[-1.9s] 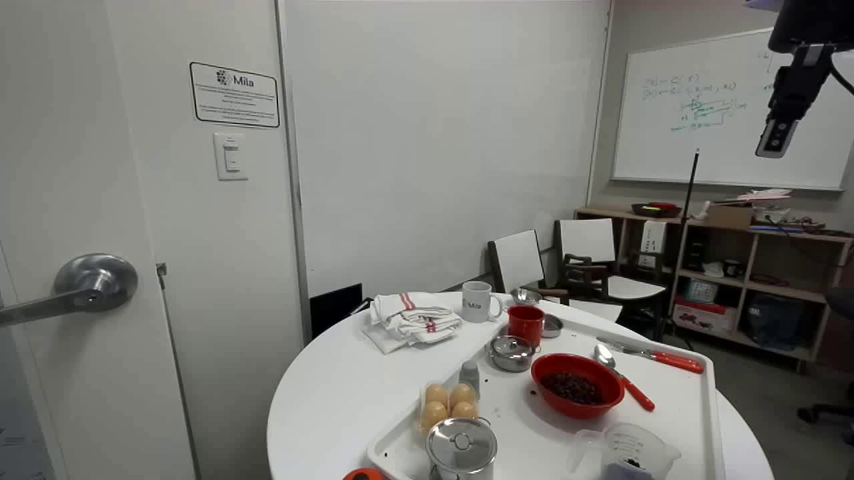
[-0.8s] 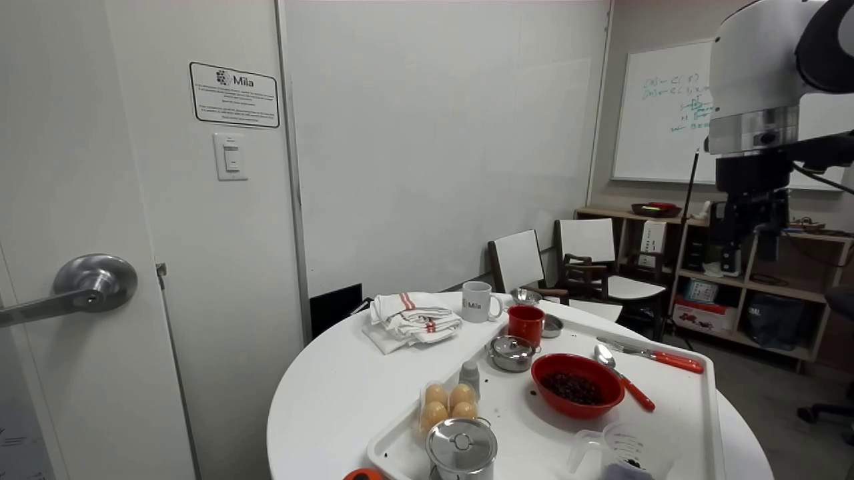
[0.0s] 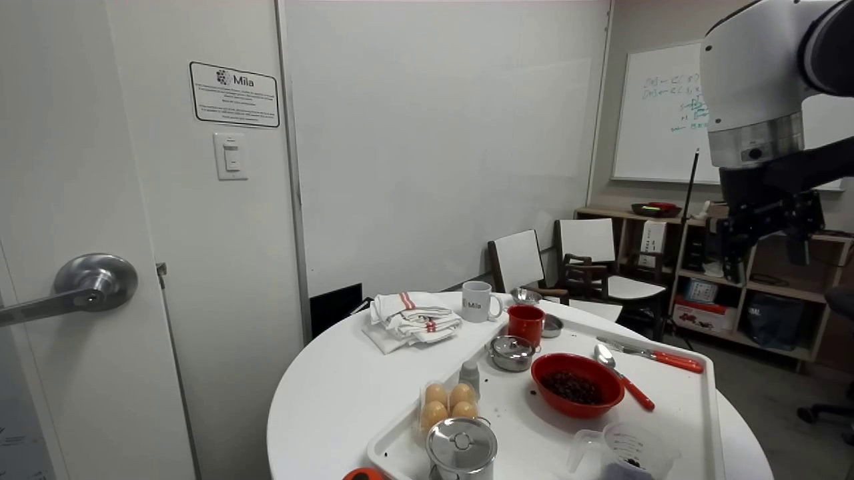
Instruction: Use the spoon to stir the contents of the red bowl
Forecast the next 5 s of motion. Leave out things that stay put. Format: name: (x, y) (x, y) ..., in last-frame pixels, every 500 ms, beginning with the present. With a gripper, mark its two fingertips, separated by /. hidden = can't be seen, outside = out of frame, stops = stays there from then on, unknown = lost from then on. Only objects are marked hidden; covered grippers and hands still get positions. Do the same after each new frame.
gripper: (791, 264)/(736, 283) (782, 304)/(721, 325) (711, 332)/(664, 348) (696, 338)/(651, 350) (707, 345)/(659, 359) (714, 373)/(667, 388) (679, 377)/(636, 385) (682, 400)/(639, 403) (665, 398)/(642, 399) (663, 398)/(635, 400) (650, 405)/(635, 406)

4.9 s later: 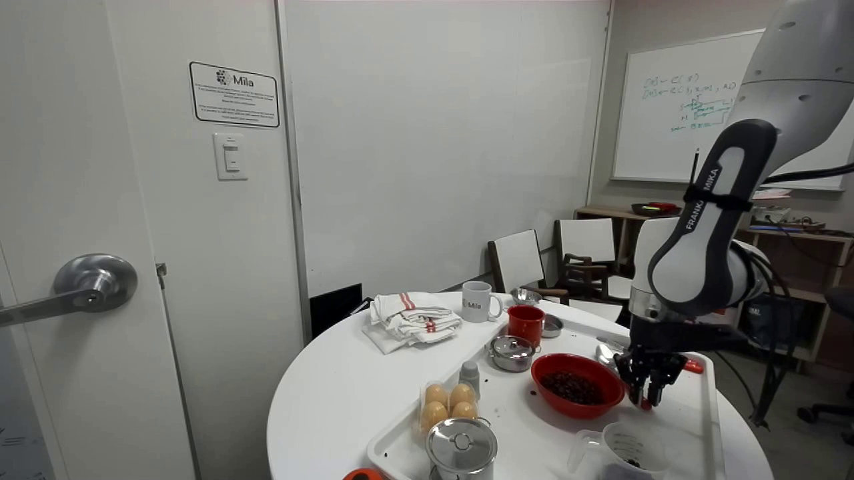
red-handled spoon: (622, 376) (623, 372) (626, 361) (644, 312) (629, 290) (614, 279) (601, 308) (593, 314) (588, 316) (584, 318) (585, 323)
gripper: (651, 403)/(634, 405) (650, 407)/(639, 408) (654, 393)/(645, 394) (682, 337)/(673, 339) (677, 289)/(670, 293) (673, 286)/(669, 291) (658, 307)/(657, 313) (650, 299)/(652, 306) (647, 293)/(651, 301) (632, 285)/(637, 292) (617, 282)/(623, 289)

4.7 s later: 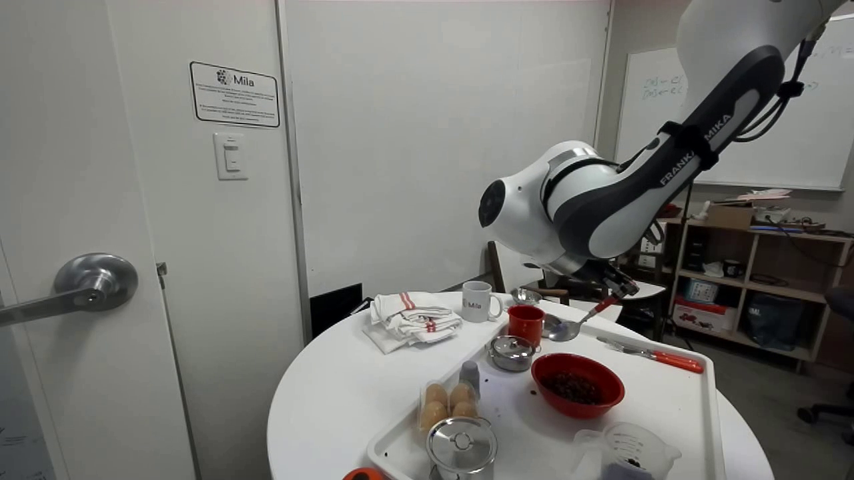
red-handled spoon: (582, 319) (587, 327) (592, 336) (600, 344) (616, 350) (620, 353) (626, 355) (635, 347) hidden hidden hidden
red bowl with dark contents: (578, 384) (578, 384) (578, 384) (578, 384) (579, 384) (584, 384) (591, 384) (606, 384) stops
gripper: (625, 283)/(631, 289) (615, 287)/(622, 293) (624, 296)/(631, 302) (635, 298)/(642, 304) (649, 300)/(657, 306) (649, 300)/(657, 307) (660, 307)/(668, 313) (666, 300)/(675, 306) (643, 265)/(651, 271) (613, 255)/(621, 261) (614, 270)/(623, 276)

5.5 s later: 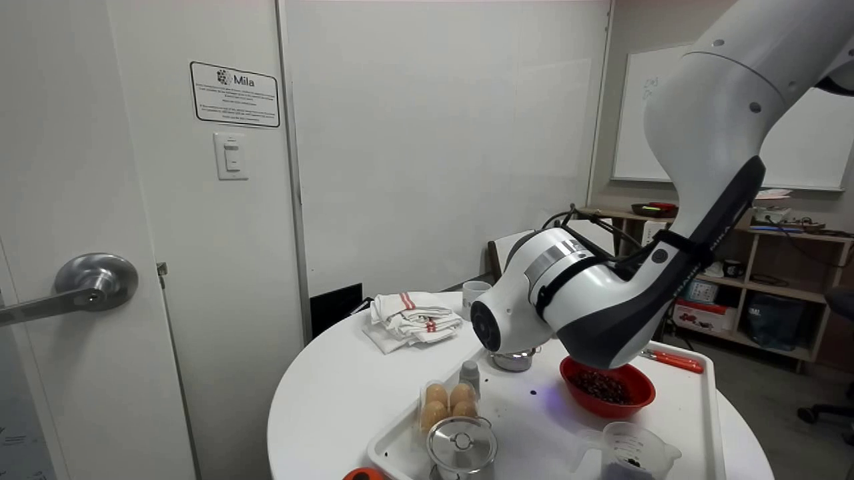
red-handled spoon: hidden hidden hidden (604, 340) (603, 339) (602, 339) hidden hidden hidden (587, 333) (588, 334)
gripper: (626, 283)/(635, 289) (646, 296)/(655, 303) (659, 305)/(668, 311) (640, 296)/(649, 302) (626, 284)/(634, 290) (626, 285)/(635, 292) (632, 293)/(640, 299) (636, 300)/(645, 306) (644, 308)/(653, 313) (620, 292)/(628, 299) (610, 282)/(619, 288)

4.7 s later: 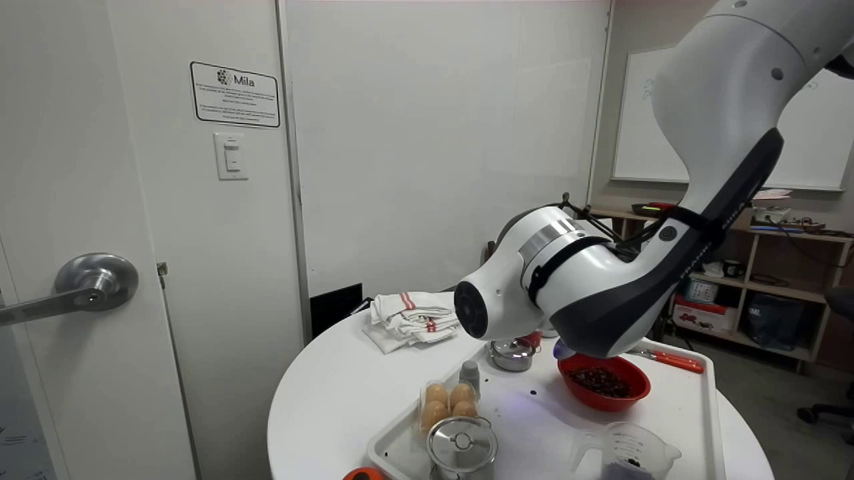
red-handled spoon: (584, 331) (591, 338) (607, 349) hidden hidden hidden hidden hidden hidden hidden hidden
gripper: (610, 282)/(619, 289) (618, 287)/(626, 294) (631, 295)/(640, 301) (649, 305)/(659, 311) (663, 309)/(673, 315) (636, 287)/(644, 293) (622, 287)/(630, 293) (620, 300)/(629, 306) (610, 303)/(619, 309) (653, 321)/(663, 327) (669, 310)/(679, 316)

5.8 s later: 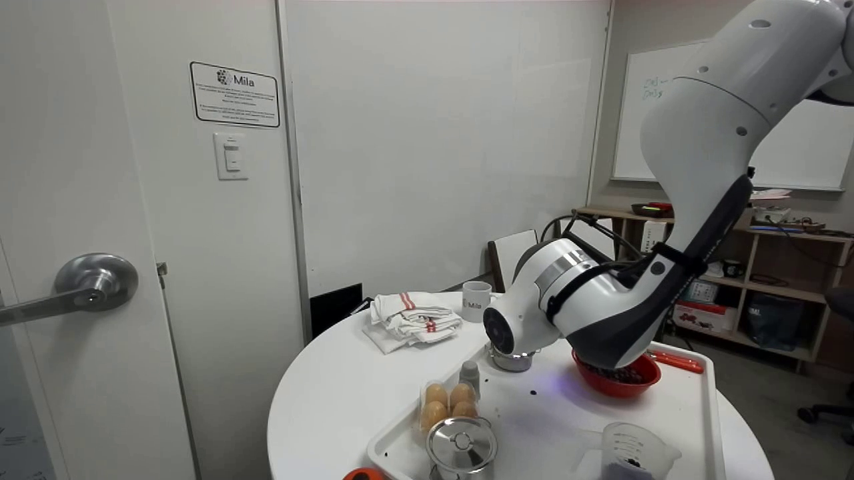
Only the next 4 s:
red bowl with dark contents: (615, 369) (613, 368) (612, 367) (612, 366) (612, 365) (611, 363) (610, 363) (604, 362) (597, 361)
gripper: (624, 281)/(632, 287) (626, 287)/(634, 293) (654, 305)/(663, 311) (665, 307)/(675, 313) (639, 284)/(646, 290) (629, 283)/(636, 289) (638, 296)/(646, 302) (627, 301)/(635, 308) (614, 297)/(622, 304)

